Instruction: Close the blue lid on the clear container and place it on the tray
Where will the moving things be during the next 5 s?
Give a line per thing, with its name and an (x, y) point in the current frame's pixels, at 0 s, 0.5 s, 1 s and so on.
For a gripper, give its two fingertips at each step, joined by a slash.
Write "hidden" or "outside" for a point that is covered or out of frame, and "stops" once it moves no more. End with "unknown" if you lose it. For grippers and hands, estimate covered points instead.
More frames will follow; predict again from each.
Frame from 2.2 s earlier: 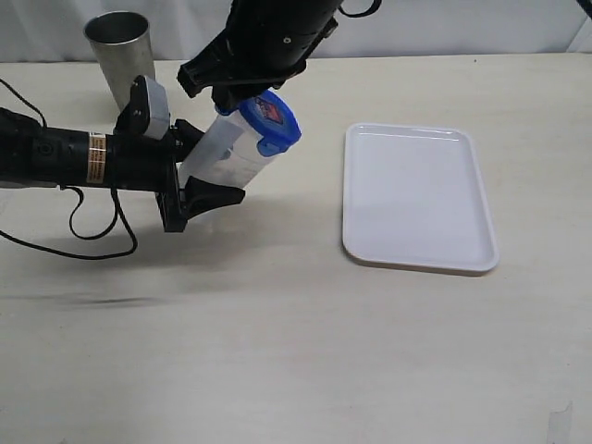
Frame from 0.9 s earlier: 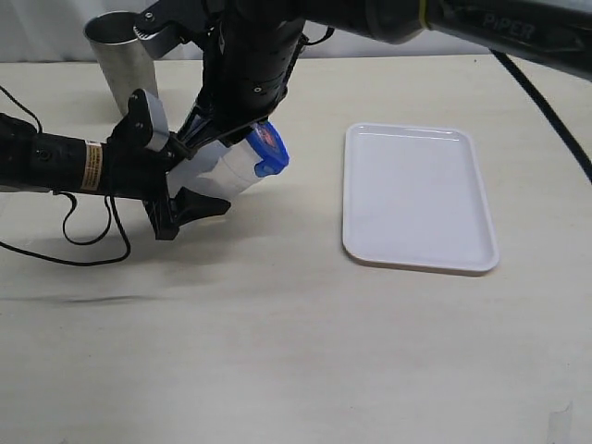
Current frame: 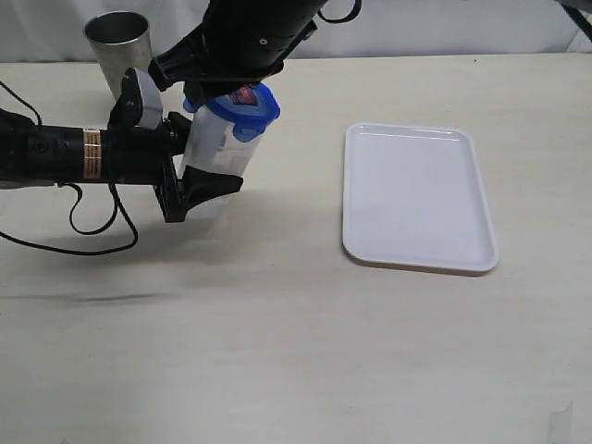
clear container with blue lid: (226, 146) (226, 150) (227, 154) (229, 163) (226, 156) (222, 147) (219, 141) (219, 141) (219, 139) stops
robot's left gripper: (229, 144)/(243, 185) (225, 154)/(238, 195) (226, 157)/(238, 199) (219, 163)/(231, 205) (226, 157)/(238, 199) (233, 140)/(246, 181) (233, 140)/(246, 181) (233, 140)/(246, 181) (233, 138)/(247, 179) (234, 132)/(249, 173) (235, 133)/(249, 174)
robot's right gripper: (189, 99)/(225, 85) (191, 117)/(226, 105) (191, 139)/(224, 119) (228, 152)/(248, 134) (197, 126)/(217, 107) (187, 71)/(194, 65) outside outside outside outside outside

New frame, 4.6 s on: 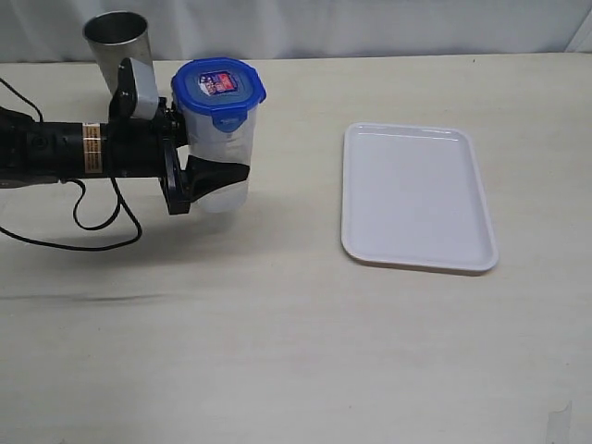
clear container with blue lid: (218, 132) (219, 136) (219, 136) (219, 136) (219, 136) (219, 136) (271, 122) (324, 107) (355, 120) (352, 130) (359, 126)
robot's left gripper: (234, 131)/(249, 172) (235, 135)/(249, 175) (237, 134)/(250, 175) (238, 134)/(251, 175) (238, 133)/(251, 175) (239, 134)/(251, 176) (245, 138)/(256, 180) (310, 96)/(336, 148) (339, 96)/(344, 151) (352, 97)/(336, 150) (369, 90)/(336, 132)

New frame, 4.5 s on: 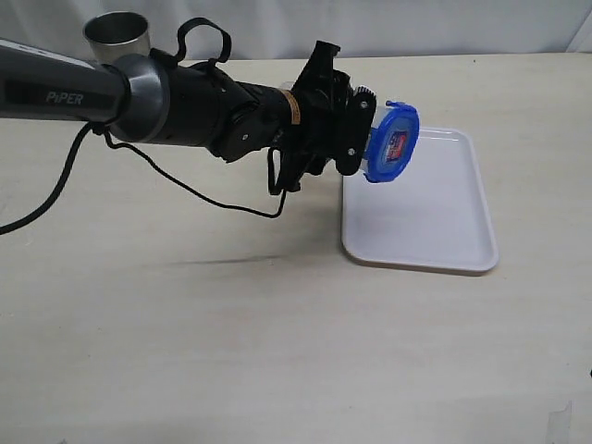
clear container with blue lid: (352, 130) (359, 126) (366, 123) (374, 117) (387, 97) (403, 67) (437, 116) (464, 152) stops
robot's left gripper: (352, 97)/(336, 150) (369, 90)/(336, 132) (393, 87)/(351, 119) (393, 84)/(355, 122) (370, 64)/(384, 121) (386, 78)/(432, 103) (445, 126)/(485, 158) (452, 157)/(490, 191) (453, 146)/(496, 193) (445, 140)/(488, 186) (437, 138)/(487, 193)

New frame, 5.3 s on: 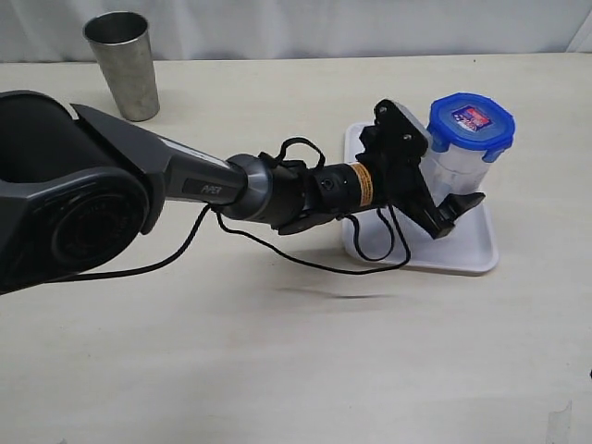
clear container with blue lid: (462, 154) (457, 154) (453, 154) (443, 151) (434, 149) (428, 147) stops
robot's left gripper: (433, 141)/(483, 196) (420, 140)/(470, 195) (417, 137)/(465, 195) (394, 147)/(441, 204) (362, 145)/(407, 202) (320, 149)/(365, 207) (268, 95)/(327, 155) (201, 68)/(283, 131) (86, 90)/(184, 164) outside outside

